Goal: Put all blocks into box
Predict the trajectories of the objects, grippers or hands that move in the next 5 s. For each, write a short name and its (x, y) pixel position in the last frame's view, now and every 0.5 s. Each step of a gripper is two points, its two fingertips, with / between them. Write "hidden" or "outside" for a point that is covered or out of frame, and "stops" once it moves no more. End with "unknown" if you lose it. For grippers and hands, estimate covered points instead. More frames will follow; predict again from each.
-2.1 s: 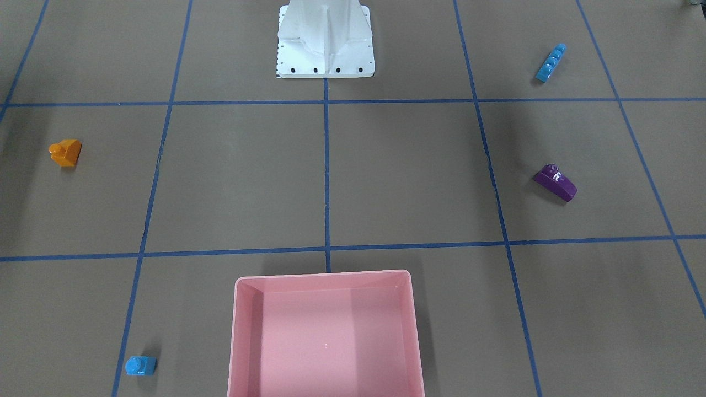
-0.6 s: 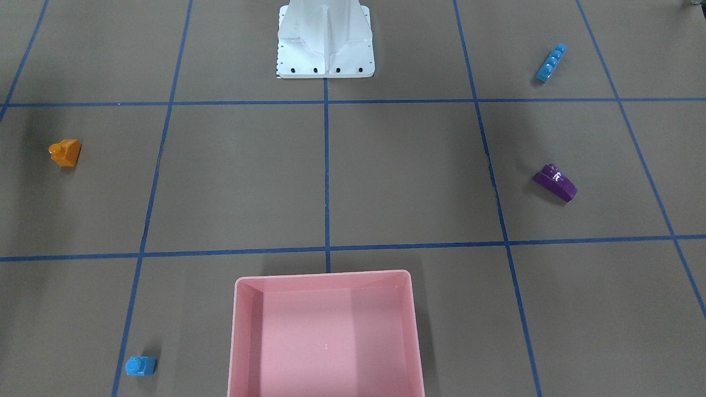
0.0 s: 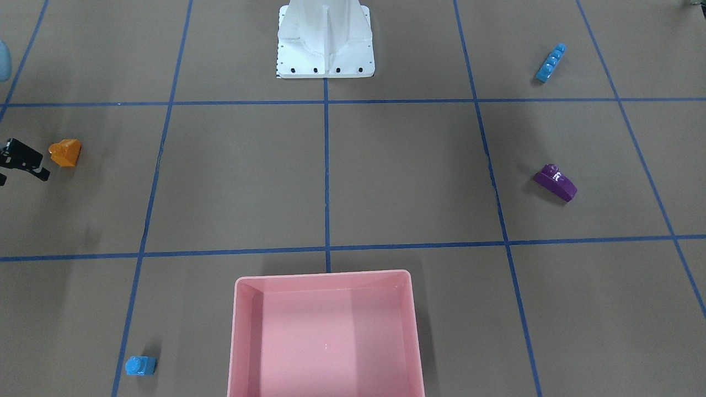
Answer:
orange block: (65, 152) (65, 152) (65, 152) (65, 152) (50, 153) (40, 152) (31, 151) (56, 157) (94, 169) (127, 184) (163, 236)
robot's left gripper: outside outside outside outside outside (692, 162)/(657, 167) (648, 167)/(620, 183) (609, 170)/(585, 189) (577, 170)/(554, 190) (569, 169)/(546, 189) (561, 175)/(548, 187)
robot's right gripper: (48, 177)/(8, 182) (76, 160)/(38, 165) (84, 149)/(47, 154) (82, 150)/(52, 153) (60, 153)/(46, 155) (35, 147)/(21, 148) (37, 151)/(22, 151) (74, 157)/(55, 156) (109, 172)/(89, 170) (148, 189)/(126, 187) (180, 213)/(157, 211)

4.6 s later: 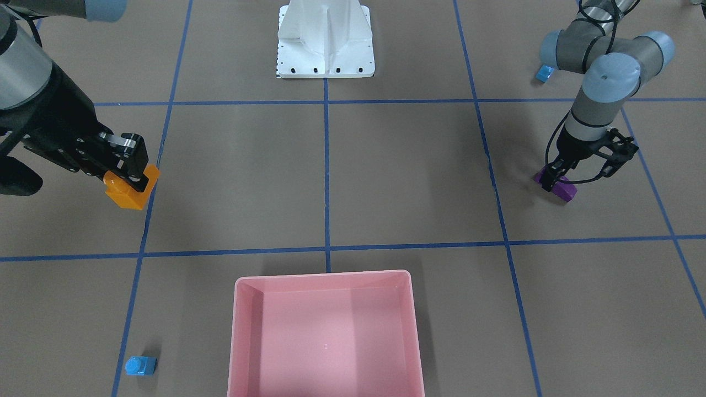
orange block: (131, 186) (168, 244) (206, 301) (237, 332) (263, 336) (288, 340) stops
purple block: (555, 182) (552, 178) (550, 175) (551, 179) (556, 190) (559, 201) (499, 246) (439, 290) (378, 334) (365, 337) (353, 339)
robot's left gripper: (569, 169)/(546, 189) (559, 177)/(549, 186) (550, 169)/(541, 176) (553, 170)/(544, 178) (564, 185)/(554, 193) (561, 194)/(550, 203) (480, 219)/(468, 231) (389, 279)/(375, 291) (373, 319)/(359, 332) (363, 322)/(349, 333) (372, 311)/(338, 337)
robot's right gripper: (152, 193)/(131, 191) (183, 216)/(160, 215) (217, 280)/(194, 280) (257, 344)/(235, 345) (284, 340)/(265, 342) (299, 338)/(253, 343) (246, 335)/(183, 340) (126, 347)/(58, 359) (108, 356)/(48, 369) (140, 353)/(88, 363) (153, 356)/(102, 365)

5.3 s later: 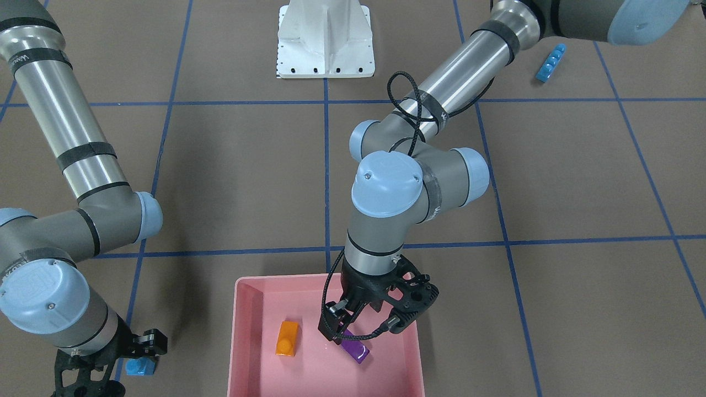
small blue block: (140, 365) (139, 365) (137, 365) (132, 377) (171, 371) (232, 355) (286, 343) (308, 347) (331, 351) stops
robot's left gripper: (373, 309)/(337, 337) (371, 301)/(329, 327) (426, 255)/(379, 277) (519, 214)/(474, 227) (585, 182)/(539, 189) (632, 149)/(585, 150) (650, 127)/(604, 126) (656, 100)/(615, 97) (638, 77)/(601, 74) (607, 66)/(573, 62) (582, 67)/(549, 64)
robot's right gripper: (155, 356)/(105, 365) (158, 352)/(117, 359) (151, 354)/(127, 358) (144, 369)/(124, 371) (155, 363)/(133, 365) (238, 336)/(217, 336) (297, 332)/(277, 333) (314, 330)/(270, 331) (309, 301)/(253, 297) (235, 264)/(180, 262) (149, 225)/(93, 227)

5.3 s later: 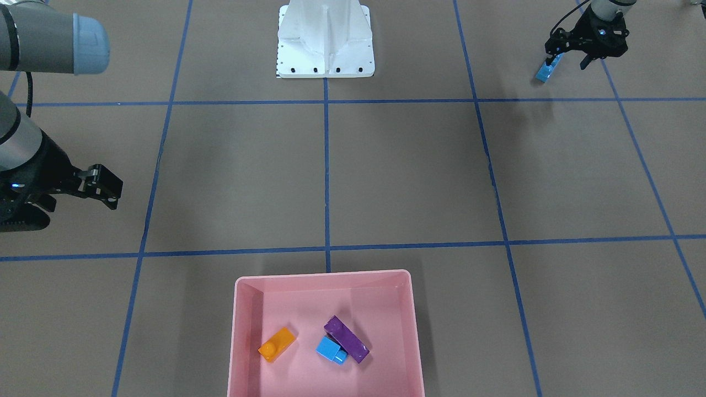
long blue block: (549, 63) (549, 63) (549, 63) (549, 64) (549, 65) (544, 65) (525, 63) (506, 60) (494, 71) (489, 95) (456, 144)
robot's left gripper: (580, 69)/(548, 66) (577, 69)/(545, 64) (575, 69)/(544, 63) (571, 68)/(540, 62) (562, 68)/(541, 64) (555, 65)/(545, 63) (548, 47)/(539, 44) (512, 52)/(504, 47) (496, 76)/(488, 72) (493, 106)/(485, 102) (475, 142)/(466, 139)
robot's right gripper: (115, 206)/(57, 208) (61, 177)/(1, 181) (17, 160)/outside outside outside outside outside outside outside outside outside

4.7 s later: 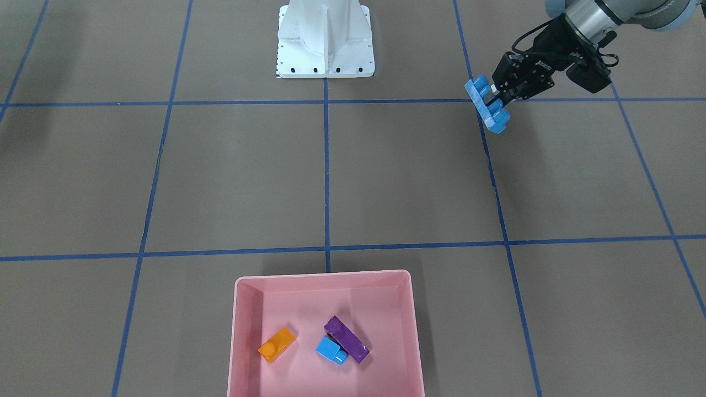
long blue block: (487, 105) (435, 172) (383, 239) (340, 295) (326, 314) (317, 328) (314, 325) (311, 321) stops
robot's left gripper: (491, 123)/(482, 119) (464, 154)/(453, 151) (402, 212)/(391, 213) (343, 317)/(329, 323) (334, 332)/(322, 338) (327, 321)/(311, 329) (336, 310)/(298, 327) (333, 309)/(294, 326) (330, 305)/(291, 322) (324, 299)/(284, 314) (317, 293)/(277, 307)

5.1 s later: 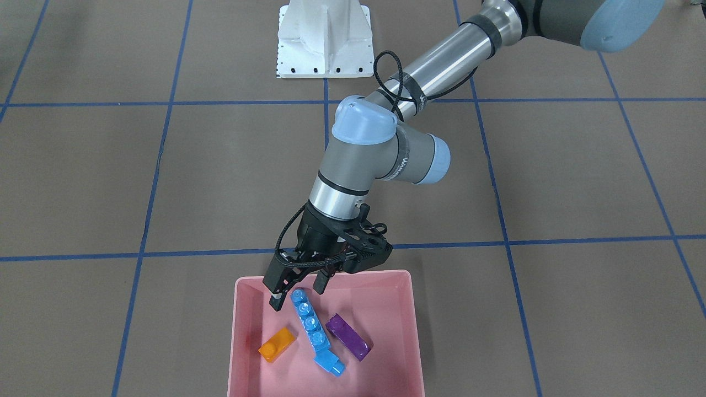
orange block: (277, 344) (277, 344) (277, 344) (277, 344) (277, 344) (277, 344) hidden hidden hidden (263, 354) (263, 354)
green block: hidden hidden hidden hidden hidden hidden hidden (298, 346) (288, 327) (278, 307) (278, 307)
robot's left gripper: (316, 292)/(276, 306) (312, 288)/(273, 301) (319, 284)/(282, 297) (340, 280)/(305, 292) (417, 289)/(386, 305) (542, 298)/(505, 318) (644, 288)/(597, 301) (688, 266)/(637, 273) (701, 255)/(649, 259) outside/(684, 235) outside
robot's right gripper: outside outside outside outside outside (38, 235)/(12, 239) (201, 297)/(179, 301) (288, 339)/(267, 343) (321, 343)/(281, 350) (262, 301)/(199, 311) (75, 255)/(7, 271)

